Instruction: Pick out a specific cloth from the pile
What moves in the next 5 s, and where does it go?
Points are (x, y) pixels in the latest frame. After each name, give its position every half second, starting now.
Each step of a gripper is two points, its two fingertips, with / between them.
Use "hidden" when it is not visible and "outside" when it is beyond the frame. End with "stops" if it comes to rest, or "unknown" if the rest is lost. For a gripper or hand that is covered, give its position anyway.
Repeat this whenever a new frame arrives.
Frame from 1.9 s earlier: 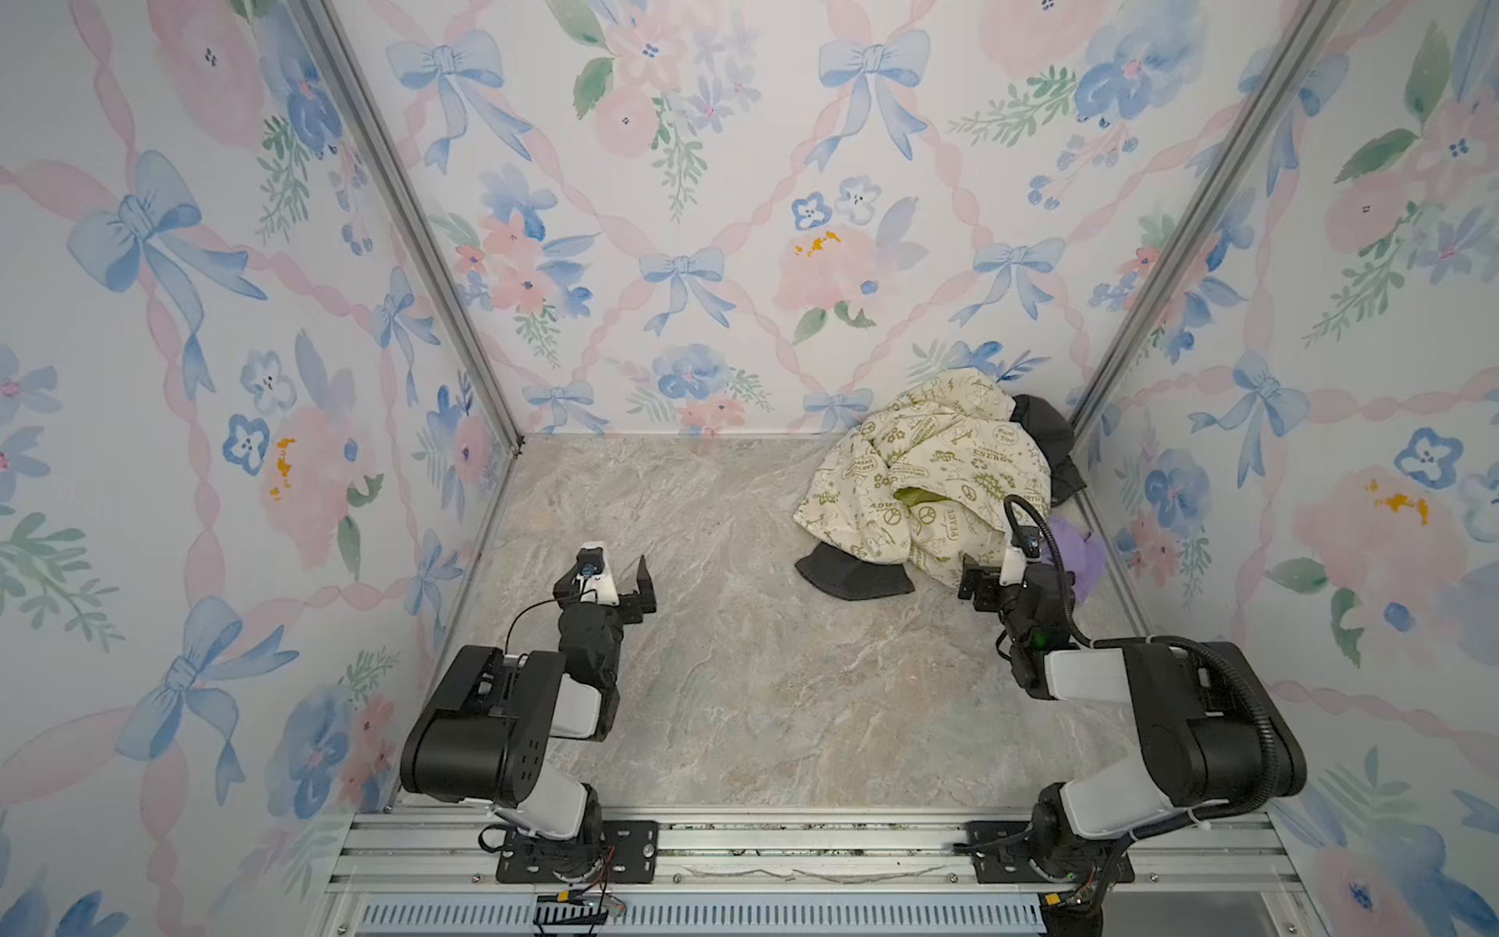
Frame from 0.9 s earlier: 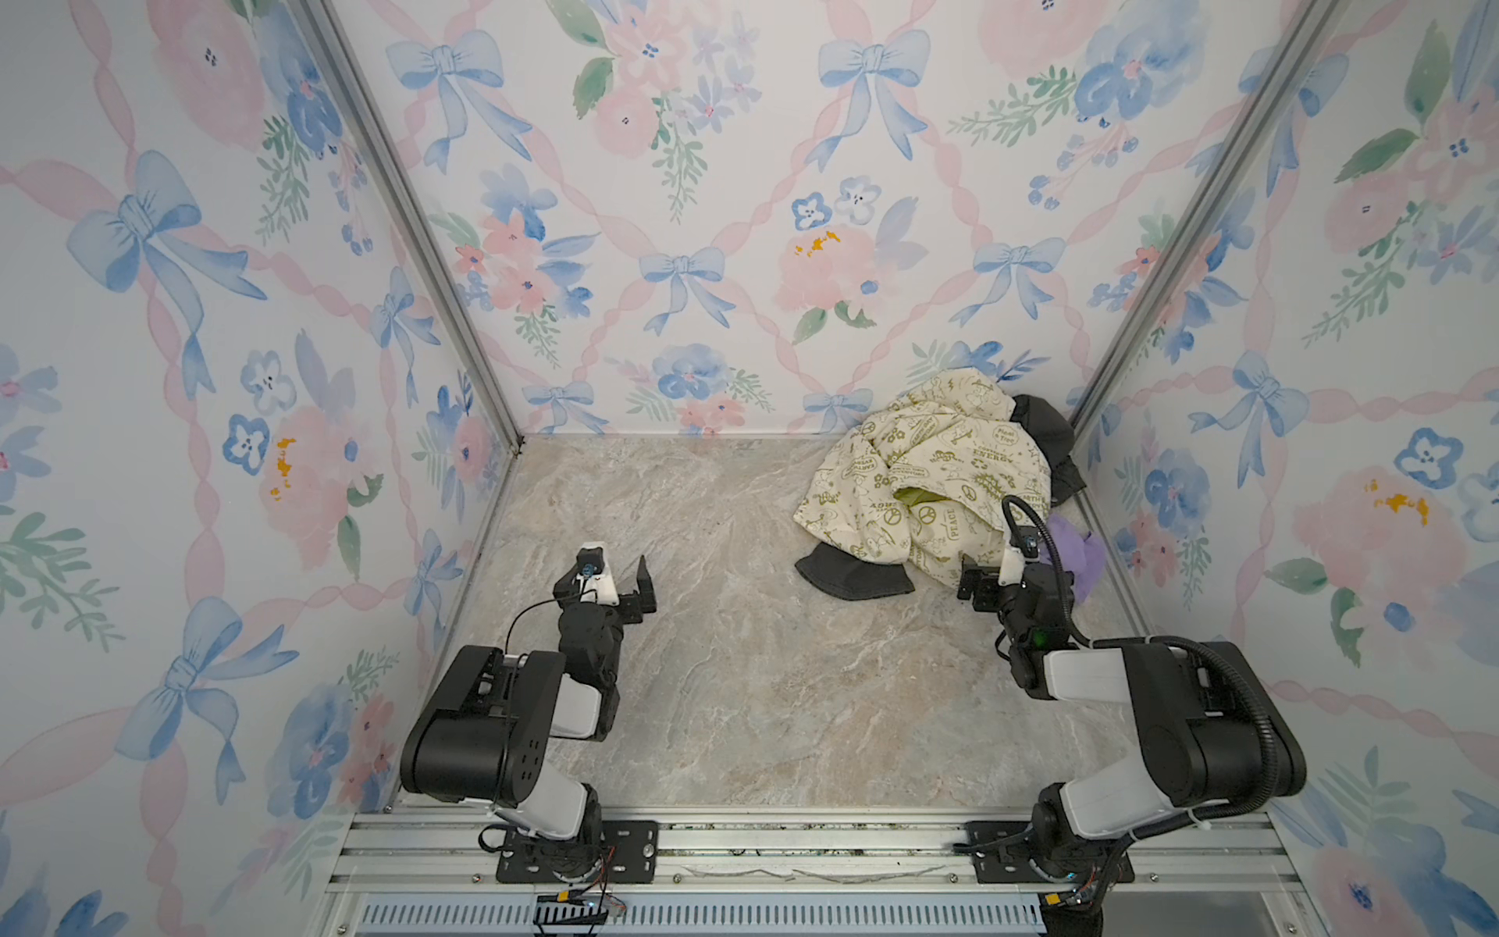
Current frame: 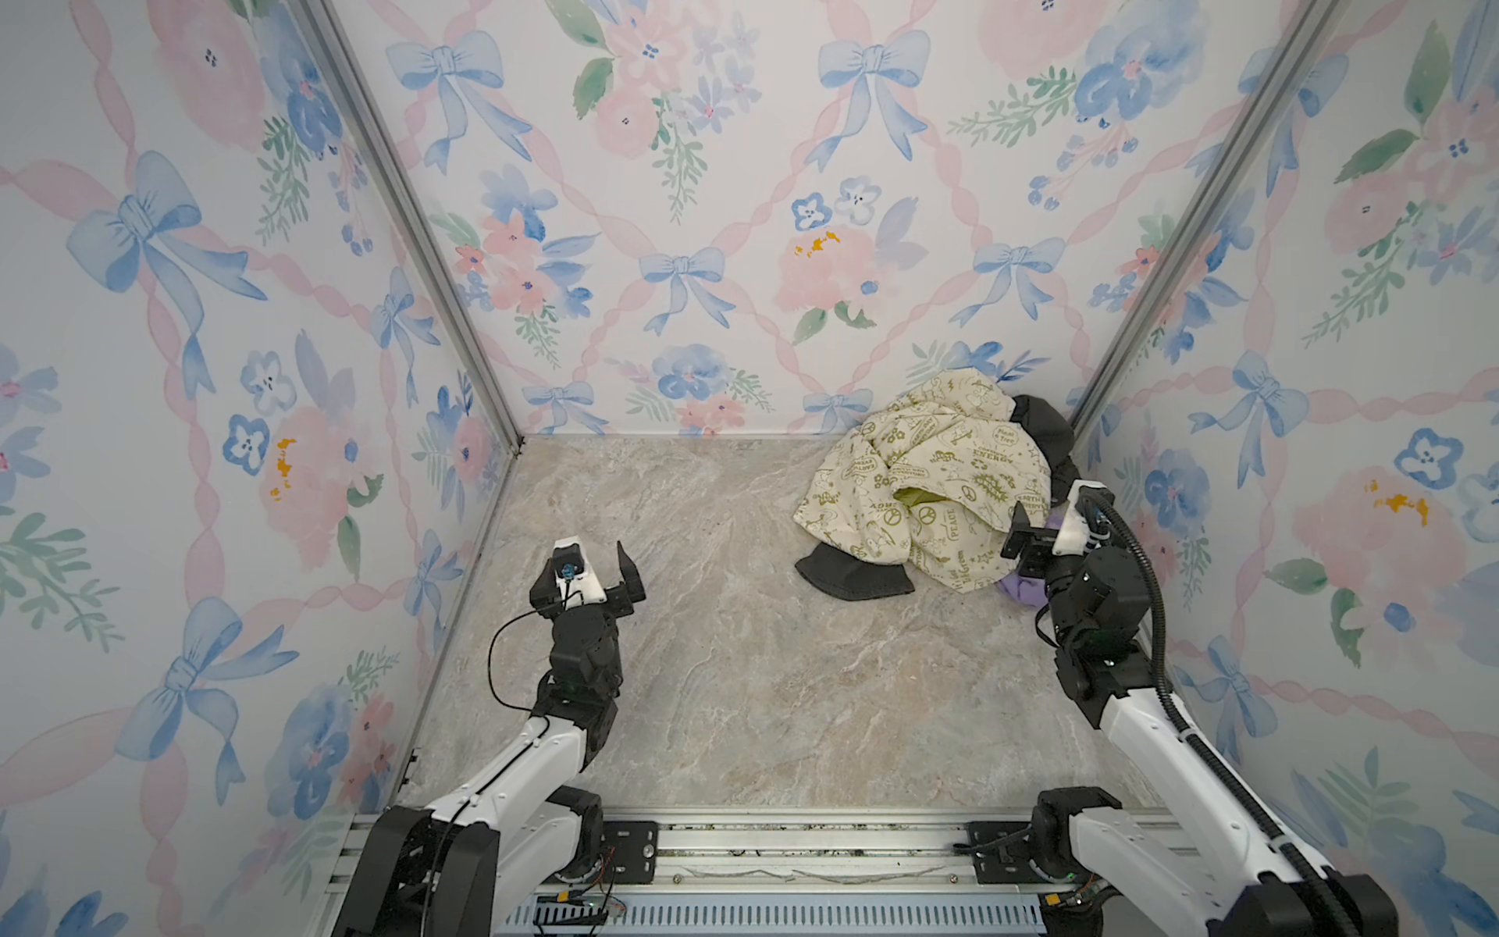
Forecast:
purple cloth: (1049, 558) (1049, 558) (1049, 558) (1049, 558) (1049, 558) (1047, 560) (1048, 556) (1062, 535) (1067, 503) (1043, 469) (905, 532)
robot's left gripper: (553, 560)/(619, 545) (546, 571)/(610, 554) (588, 569)/(649, 561) (616, 576)/(676, 571) (618, 582)/(678, 578) (625, 591)/(684, 586) (613, 574)/(671, 561) (615, 554)/(672, 539) (625, 543)/(682, 534) (621, 537)/(678, 530) (613, 538)/(670, 530)
robot's right gripper: (1018, 505)/(1089, 512) (1048, 512)/(1119, 530) (1057, 534)/(1119, 565) (1030, 550)/(1083, 588) (1045, 558)/(1066, 586) (1026, 578)/(1028, 581) (1054, 544)/(1054, 546) (1097, 496)/(1097, 498) (1119, 438)/(1120, 440) (1110, 352)/(1111, 354) (833, 359)/(843, 359)

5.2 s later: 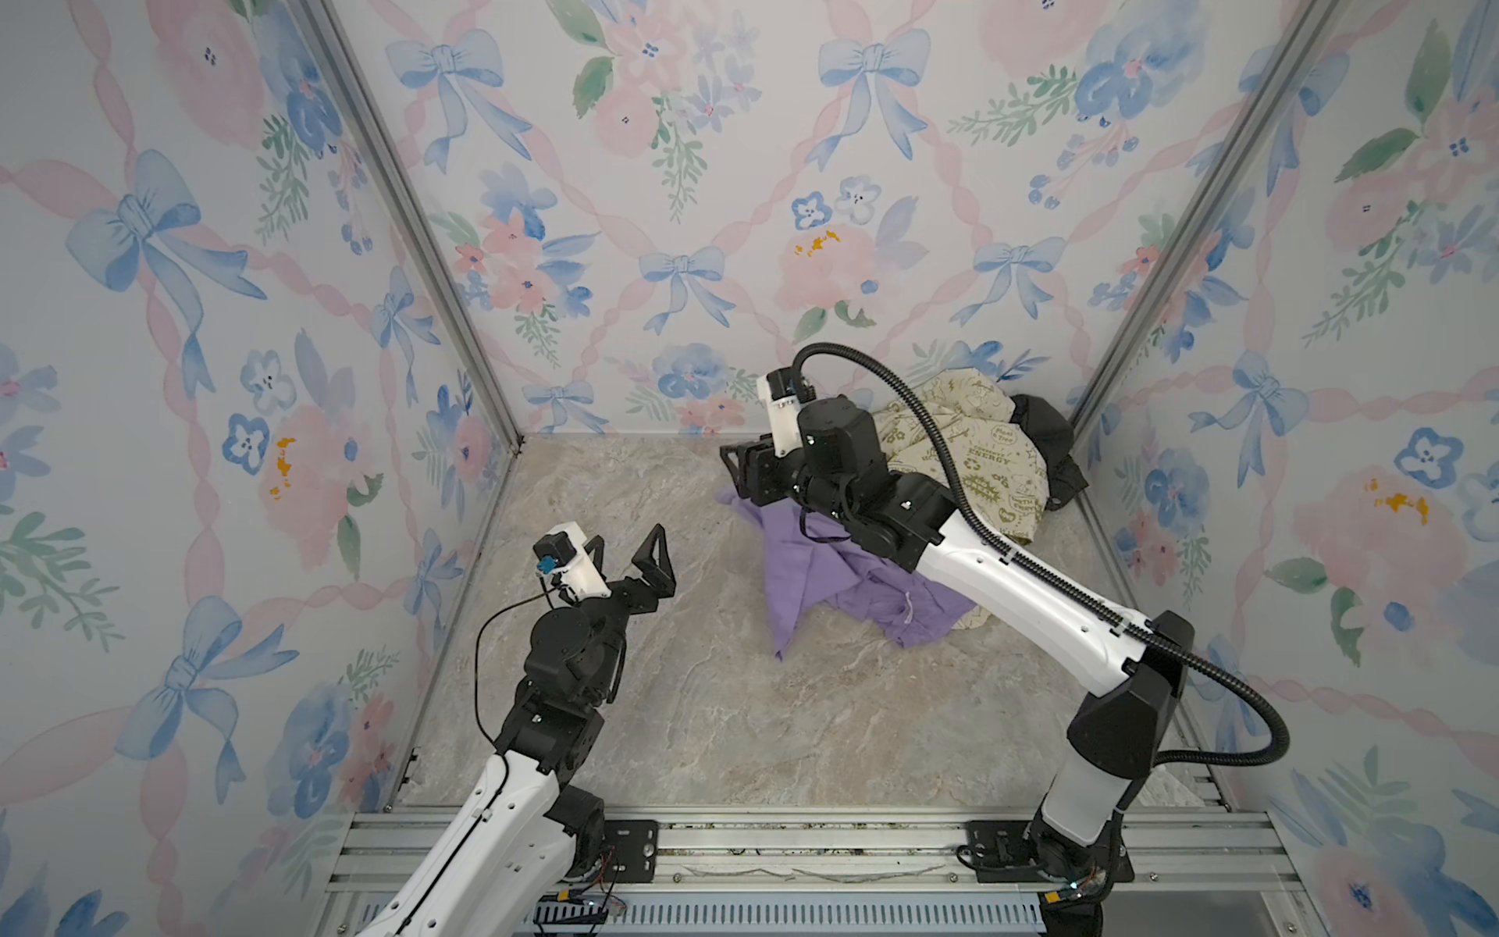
purple cloth: (841, 569) (824, 583) (829, 586) (829, 586) (829, 586) (830, 585) (835, 582) (813, 558) (713, 510) (644, 473) (655, 436)
robot's left gripper: (601, 539)/(660, 528) (606, 540)/(665, 528) (757, 482)/(813, 503) (869, 518)/(910, 547) (878, 561)/(910, 583) (881, 596)/(883, 598) (889, 519)/(891, 520) (827, 412)/(829, 412) (657, 337)/(660, 337) (640, 330)/(643, 330) (573, 232)/(576, 232)
robot's right gripper: (725, 447)/(763, 437) (767, 452)/(812, 441) (919, 446)/(977, 447) (1013, 531)/(1083, 547) (1046, 562)/(1116, 591) (1047, 576)/(1115, 609) (1044, 572)/(1110, 605) (1030, 562)/(1095, 594) (1012, 539)/(1073, 569) (993, 517)/(1051, 546) (987, 509)/(1044, 538)

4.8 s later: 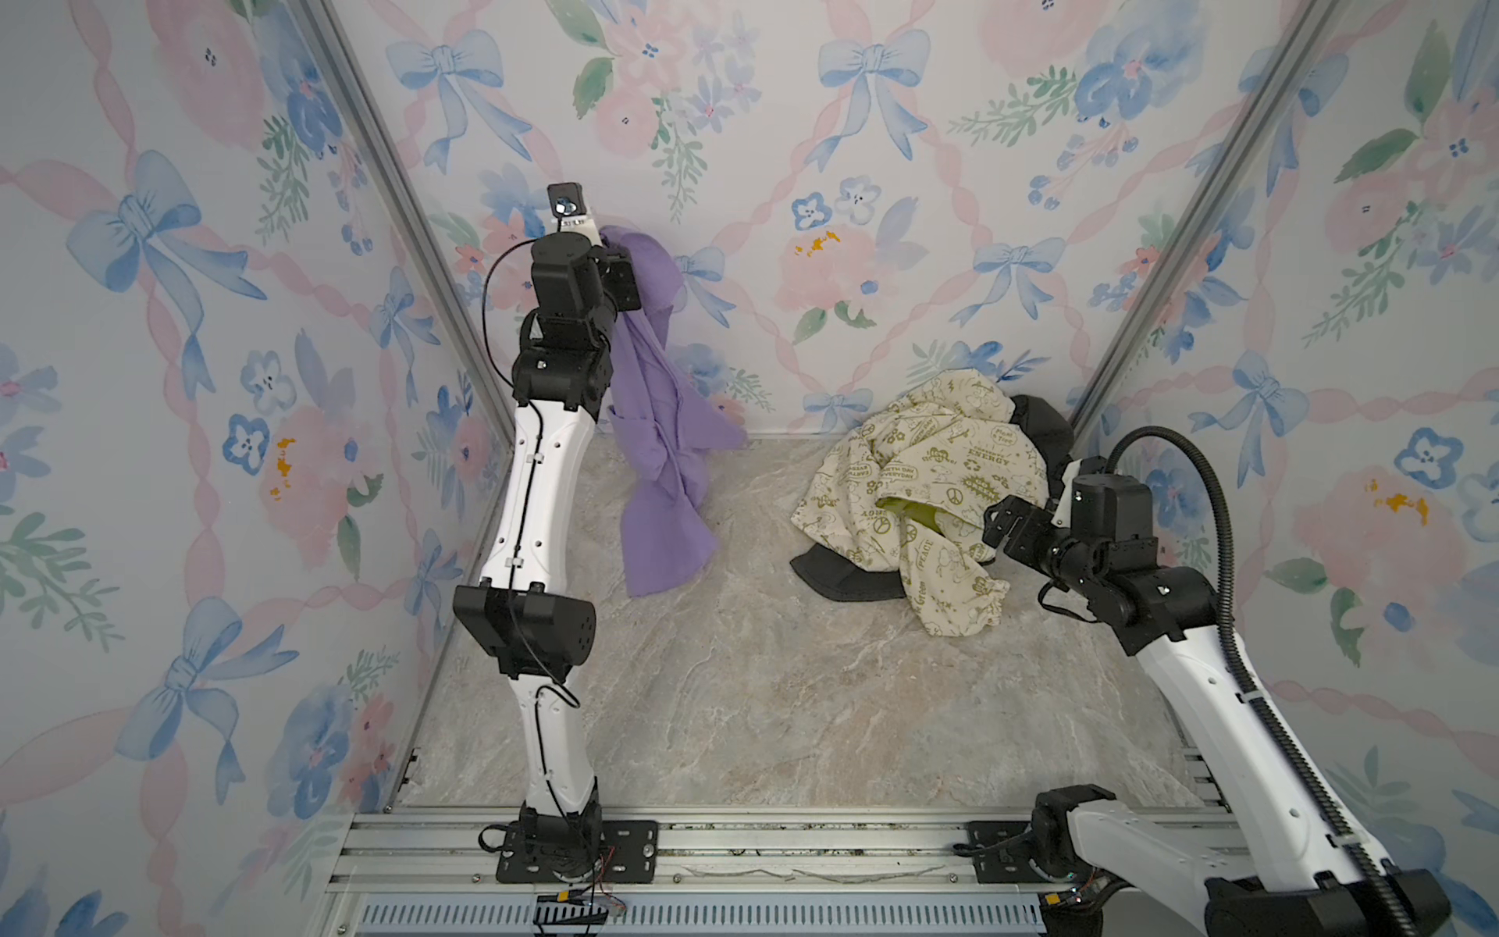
purple cloth: (663, 422) (639, 465) (630, 515) (634, 534) stops
robot's left gripper: (599, 245)/(602, 244) (590, 339)/(593, 339) (587, 466)/(590, 466) (617, 449)/(619, 449) (654, 432)/(656, 431) (647, 455)/(668, 448) (620, 406)/(657, 395) (576, 475)/(639, 462) (551, 562)/(613, 545) (556, 569)/(614, 554) (575, 561)/(633, 553)
robot's right gripper: (987, 512)/(1044, 540) (982, 507)/(1039, 535) (963, 508)/(1018, 534) (954, 513)/(1010, 537) (1011, 524)/(1074, 554) (1021, 533)/(1086, 566) (1014, 525)/(1079, 556) (1018, 530)/(1086, 554) (999, 588)/(1067, 599) (978, 605)/(1038, 611) (956, 564)/(1011, 563)

